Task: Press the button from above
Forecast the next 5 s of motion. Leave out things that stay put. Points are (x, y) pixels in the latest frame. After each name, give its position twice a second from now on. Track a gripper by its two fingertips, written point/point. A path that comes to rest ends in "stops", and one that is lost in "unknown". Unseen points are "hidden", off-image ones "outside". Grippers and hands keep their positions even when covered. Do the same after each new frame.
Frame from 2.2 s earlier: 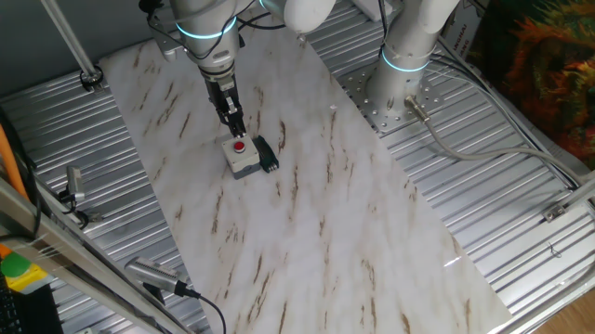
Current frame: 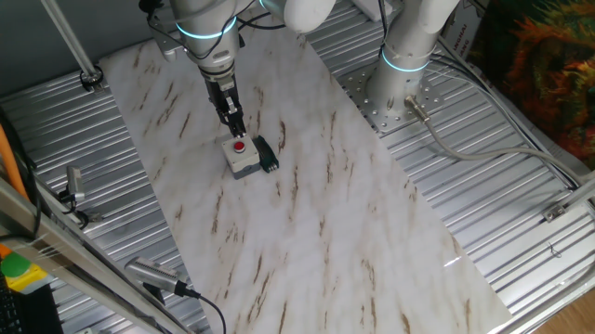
gripper: (238, 137)/(221, 107) (237, 137)/(222, 108) (233, 134)/(228, 114) (232, 131)/(229, 118) (232, 132)/(227, 119) (230, 138)/(223, 120) (231, 140)/(223, 121) (233, 142)/(225, 124) (233, 142)/(224, 124) stops

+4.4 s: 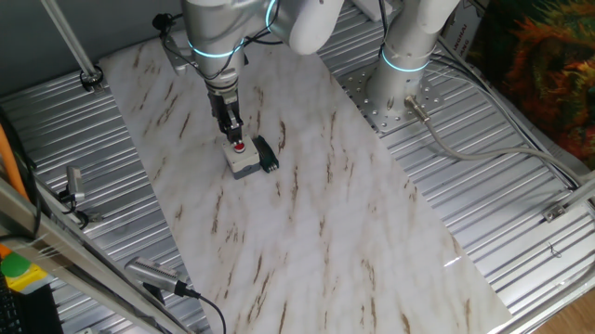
gripper: (233, 144)/(224, 127) (234, 145)/(224, 128) (237, 145)/(227, 128) (238, 145)/(228, 128) (238, 145)/(228, 128) (238, 145)/(228, 129) (237, 142)/(227, 125) (238, 134)/(228, 117) (238, 124)/(228, 107) (236, 107)/(226, 90) (231, 106)/(221, 89)

